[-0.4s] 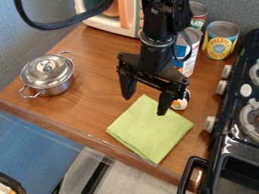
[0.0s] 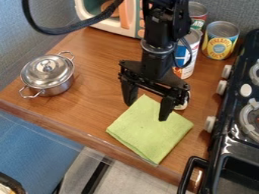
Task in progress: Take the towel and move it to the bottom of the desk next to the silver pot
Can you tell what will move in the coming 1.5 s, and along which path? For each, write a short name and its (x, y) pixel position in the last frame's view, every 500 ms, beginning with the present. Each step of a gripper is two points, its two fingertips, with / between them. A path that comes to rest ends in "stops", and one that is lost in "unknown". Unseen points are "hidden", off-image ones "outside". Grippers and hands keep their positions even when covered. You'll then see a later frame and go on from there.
green towel: (150, 129) (150, 128) (151, 127) (138, 115)
black robot gripper: (129, 106)/(162, 121) (132, 120)/(165, 132) (134, 125)/(164, 136) (121, 113)/(149, 123)

